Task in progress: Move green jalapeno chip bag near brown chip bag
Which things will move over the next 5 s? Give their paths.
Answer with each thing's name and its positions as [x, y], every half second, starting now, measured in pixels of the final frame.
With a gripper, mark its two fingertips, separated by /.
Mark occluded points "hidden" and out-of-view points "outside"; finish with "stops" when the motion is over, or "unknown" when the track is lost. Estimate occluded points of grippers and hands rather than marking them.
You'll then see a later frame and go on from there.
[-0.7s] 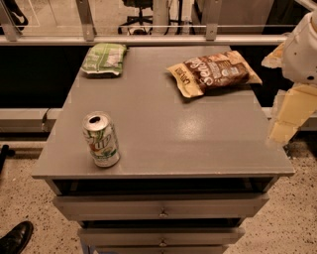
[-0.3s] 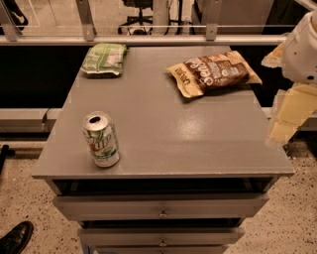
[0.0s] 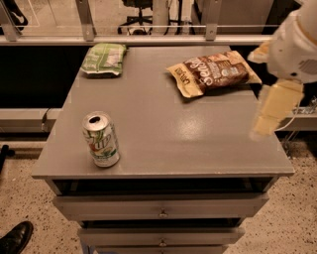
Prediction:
green jalapeno chip bag: [104, 60] [104, 60] [104, 60] [104, 60] [104, 60] [104, 60] [104, 60] [104, 60] [104, 59] [105, 58] [113, 56]
robot gripper: [255, 137]/[249, 58] [200, 112]/[196, 39] [173, 97]/[174, 29] [161, 87]/[169, 24] [150, 76]/[163, 19] [131, 68]/[151, 20] [112, 68]/[137, 22] [95, 72]/[123, 27] [93, 73]/[115, 38] [99, 68]/[109, 50] [107, 62]/[114, 52]

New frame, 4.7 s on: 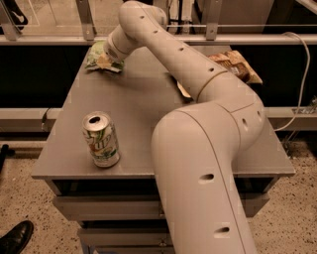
green jalapeno chip bag: [105, 58] [117, 55] [129, 53] [147, 52] [169, 53] [176, 54] [175, 55] [172, 57] stops
robot gripper: [101, 66]/[107, 55] [111, 61]/[117, 51] [121, 55]/[127, 47] [137, 51]/[143, 46] [158, 53]/[163, 47] [162, 54]/[167, 48] [161, 57]/[170, 44] [155, 65]/[175, 25] [158, 69]/[181, 16] [157, 79]/[191, 20] [155, 88]/[198, 28]

